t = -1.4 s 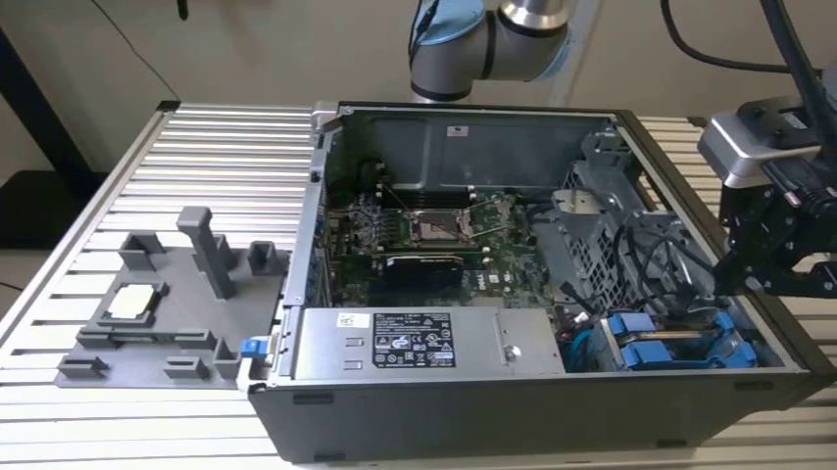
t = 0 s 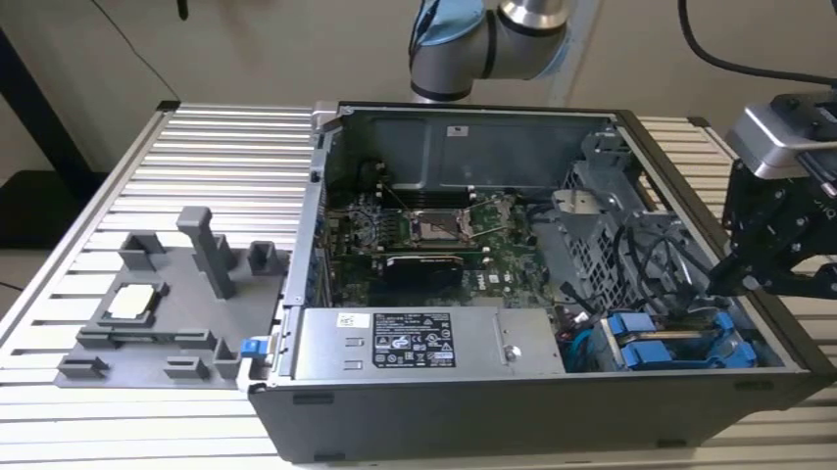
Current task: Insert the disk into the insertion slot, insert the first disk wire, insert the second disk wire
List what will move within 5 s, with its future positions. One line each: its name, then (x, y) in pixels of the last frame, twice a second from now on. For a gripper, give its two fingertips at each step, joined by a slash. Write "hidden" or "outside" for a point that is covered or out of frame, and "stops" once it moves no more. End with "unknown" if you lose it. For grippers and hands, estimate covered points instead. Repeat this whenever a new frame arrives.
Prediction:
black disk cable: (667, 257) (665, 259) (662, 262) (661, 263) (659, 265) (658, 266) stops
gripper: (724, 277)/(730, 286) (718, 283)/(723, 292) (713, 289)/(719, 298) (710, 292)/(716, 301) (705, 295)/(710, 304) (705, 300)/(710, 310) (704, 303)/(710, 312) stops

